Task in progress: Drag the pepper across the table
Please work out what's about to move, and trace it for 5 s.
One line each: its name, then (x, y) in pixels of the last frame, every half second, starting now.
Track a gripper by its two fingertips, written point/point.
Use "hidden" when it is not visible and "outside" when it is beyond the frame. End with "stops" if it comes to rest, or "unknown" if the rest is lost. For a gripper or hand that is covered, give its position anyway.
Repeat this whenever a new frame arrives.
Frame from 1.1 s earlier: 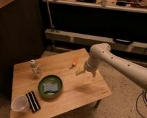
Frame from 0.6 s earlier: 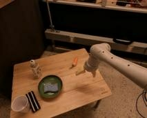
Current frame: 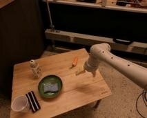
robot's right gripper: (91, 77)/(76, 76) (91, 77)/(76, 76) (91, 77)/(76, 76) (92, 76)/(77, 75) (90, 62)/(76, 60) (85, 52)/(71, 49) (84, 53)/(71, 51) (83, 57)/(70, 55) (78, 58)/(65, 57) (77, 60)/(65, 60) (79, 60)/(67, 60)

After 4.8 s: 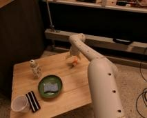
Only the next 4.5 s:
orange pepper: (75, 62) (75, 62) (75, 62) (76, 62) (76, 63) (78, 65) (80, 70) (82, 74) (83, 78) (84, 82)
robot's right gripper: (79, 60)/(66, 60) (80, 62)/(68, 61) (79, 63)/(70, 63) (76, 64)/(73, 64) (77, 63)/(74, 63) (77, 66)/(74, 66) (80, 70)/(77, 70) (81, 74)/(78, 75) (82, 78)/(79, 78) (83, 81)/(80, 82)

